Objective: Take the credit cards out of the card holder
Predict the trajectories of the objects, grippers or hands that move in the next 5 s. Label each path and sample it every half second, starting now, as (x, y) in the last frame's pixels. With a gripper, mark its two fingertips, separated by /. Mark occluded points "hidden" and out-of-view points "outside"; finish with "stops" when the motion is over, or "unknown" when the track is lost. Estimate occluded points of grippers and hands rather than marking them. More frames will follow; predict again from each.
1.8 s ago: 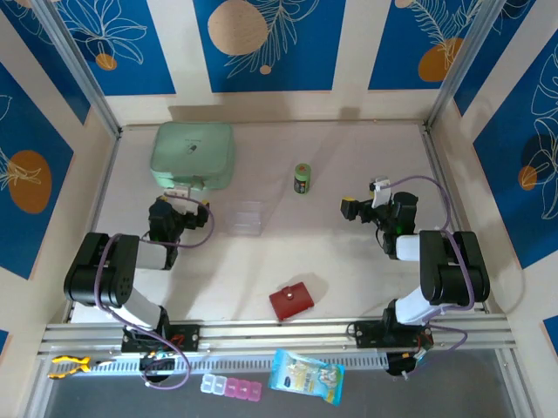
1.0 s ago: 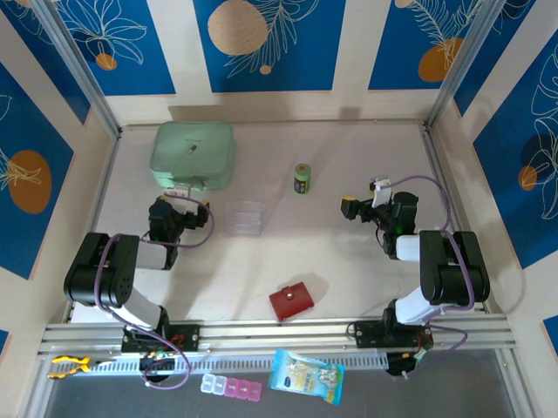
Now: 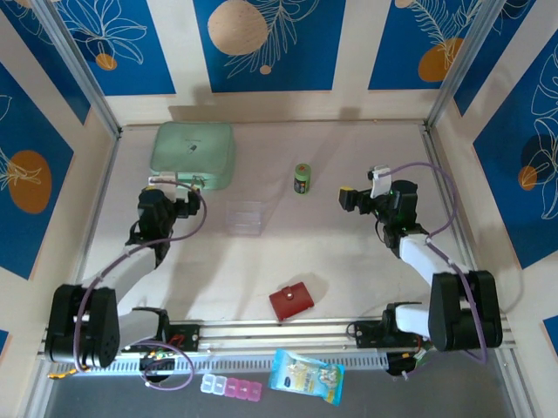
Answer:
red card holder: (291, 301) (291, 301) (291, 301) (291, 301) (291, 301) (291, 301) (291, 301) (290, 295) (286, 282) (282, 269) (280, 267)
robot's left gripper: (160, 188)/(192, 189) (164, 199)/(195, 196) (170, 216)/(200, 213) (163, 217)/(195, 214) (160, 216)/(192, 214) (160, 217)/(192, 215) (163, 218)/(194, 216) (165, 219)/(196, 217) (165, 219)/(196, 217) (185, 225)/(212, 220) (213, 245)/(238, 239)
robot's right gripper: (344, 189)/(371, 183) (330, 207)/(351, 204) (317, 236)/(332, 235) (299, 281)/(318, 270) (298, 308)/(296, 280) (296, 316)/(285, 285) (293, 313)/(281, 284) (294, 309)/(284, 287) (281, 293)/(283, 273) (274, 264)/(290, 257) (280, 258)/(296, 258)

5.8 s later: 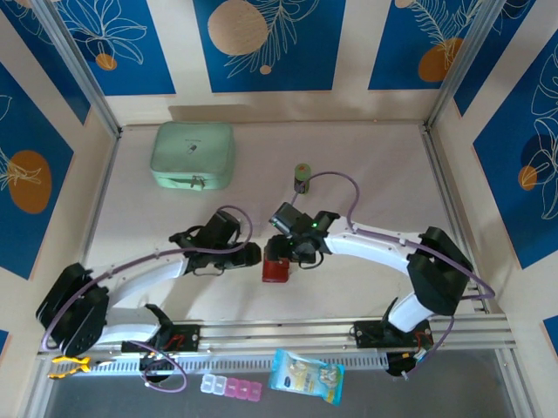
robot's left gripper: (239, 260)/(257, 258) (261, 264)/(273, 263) (265, 261)/(276, 260) (263, 261)/(267, 260) (254, 262)/(257, 261) (258, 263)/(261, 262) (267, 262)/(270, 260) (274, 265)/(276, 264) stops
robot's right gripper: (275, 254)/(298, 255) (297, 253)/(314, 257) (295, 255)/(309, 258) (283, 258)/(294, 258) (280, 262)/(290, 260) (283, 263)/(291, 261) (286, 262)/(291, 262) (287, 262)/(291, 262) (292, 260)/(296, 261) (304, 261)/(309, 263) (303, 264)/(308, 265)

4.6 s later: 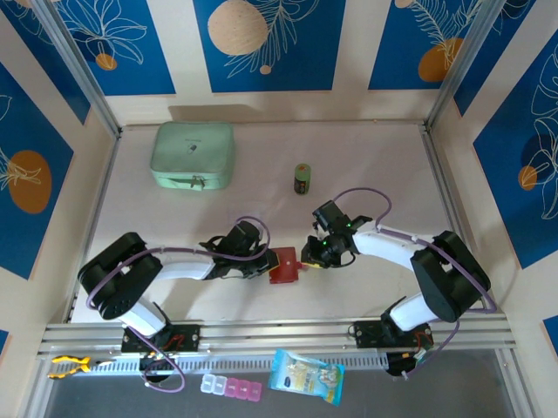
red card holder: (283, 266) (283, 266) (281, 266) (279, 264) (275, 263) (266, 265) (272, 267) (278, 269) stops
gold credit card: hidden hidden hidden hidden (274, 261) (260, 266) (264, 268) stops
robot's left gripper: (275, 266)/(277, 264) (275, 266)/(278, 264) (274, 266)/(277, 264) (262, 258)/(267, 256) (233, 257)/(239, 253) (238, 264)/(241, 262) (245, 265)/(247, 264) (251, 270)/(253, 269) stops
robot's right gripper: (305, 261)/(310, 263) (301, 265)/(306, 266) (300, 264)/(302, 265) (296, 257)/(297, 257) (280, 251)/(282, 251) (279, 253)/(281, 252) (309, 261)/(310, 261) (312, 267)/(313, 267) (310, 268)/(314, 268) (310, 267)/(319, 265) (298, 250)/(309, 248)

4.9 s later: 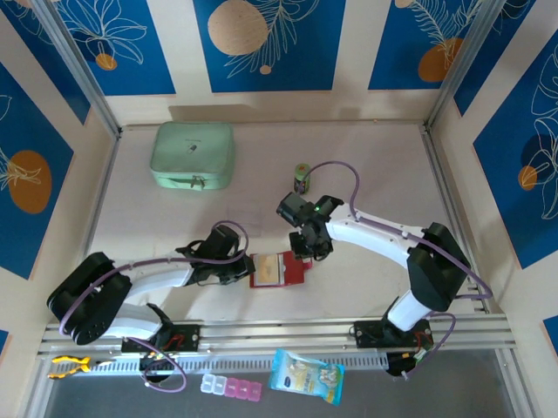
clear plastic tray: (245, 218) (245, 218) (245, 218) (245, 218) (245, 218) (245, 218) (245, 218) (245, 218) (245, 218) (254, 215) (264, 211)
robot's left gripper: (251, 271)/(254, 270) (252, 271)/(254, 270) (252, 271)/(253, 270) (252, 272)/(253, 271) (249, 266)/(251, 265) (241, 250)/(244, 249) (221, 227)/(227, 226) (220, 224)/(228, 223) (223, 217)/(231, 217) (228, 216)/(231, 216) (243, 210)/(245, 211)
robot's right gripper: (303, 254)/(313, 253) (276, 253)/(286, 252) (285, 268)/(293, 267) (289, 270)/(295, 269) (288, 265)/(294, 264) (286, 257)/(292, 256) (290, 260)/(297, 259) (294, 259)/(300, 259) (295, 257)/(301, 257) (298, 255)/(305, 255) (303, 252)/(309, 253)

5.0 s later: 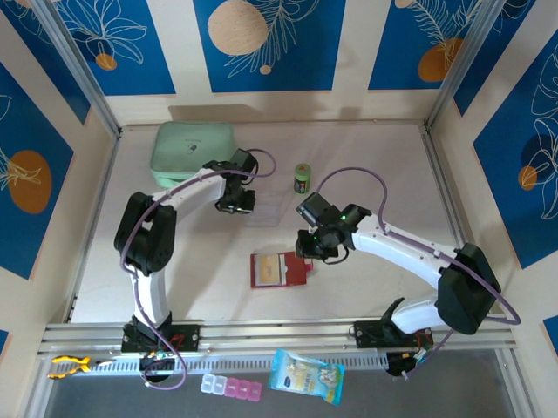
robot's left gripper: (243, 210)/(245, 211) (252, 211)/(256, 211) (246, 210)/(252, 210) (245, 257)/(249, 256) (259, 268)/(261, 268) (258, 269)/(260, 268) (254, 270)/(256, 269) (253, 272)/(255, 272) (253, 272)/(254, 272) (249, 273)/(251, 272) (256, 269)/(258, 268)
robot's right gripper: (302, 252)/(309, 253) (306, 252)/(312, 252) (299, 253)/(306, 254) (285, 261)/(293, 261) (280, 265)/(287, 267) (277, 270)/(282, 271) (276, 270)/(281, 271) (275, 269)/(279, 269) (276, 268)/(281, 269) stops

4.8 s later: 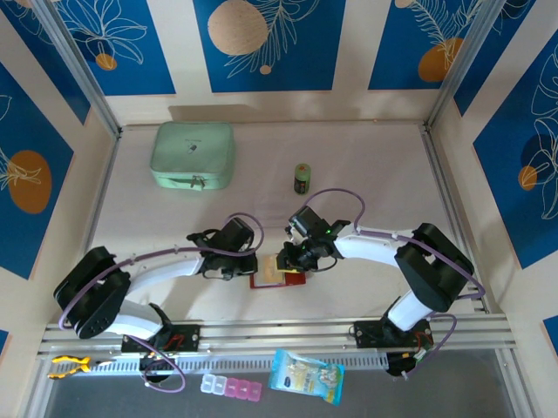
gold credit card: (273, 269) (273, 269) (273, 269) (272, 269) (273, 269) (273, 269) (273, 269) (274, 269) (279, 269) (288, 268) (289, 247)
robot's left gripper: (252, 269)/(254, 269) (259, 271)/(260, 271) (258, 271)/(260, 271) (257, 271)/(259, 271) (262, 269)/(264, 269) (262, 272)/(264, 271) (262, 272)/(264, 271) (262, 272)/(264, 272) (261, 272)/(263, 272) (257, 269)/(261, 268) (239, 258)/(248, 258)
robot's right gripper: (280, 267)/(285, 268) (276, 267)/(281, 268) (278, 267)/(283, 268) (281, 267)/(287, 267) (282, 264)/(288, 265) (281, 265)/(285, 266) (279, 267)/(283, 268) (279, 268)/(281, 268) (286, 267)/(287, 267) (295, 266)/(295, 266) (296, 245)/(296, 245)

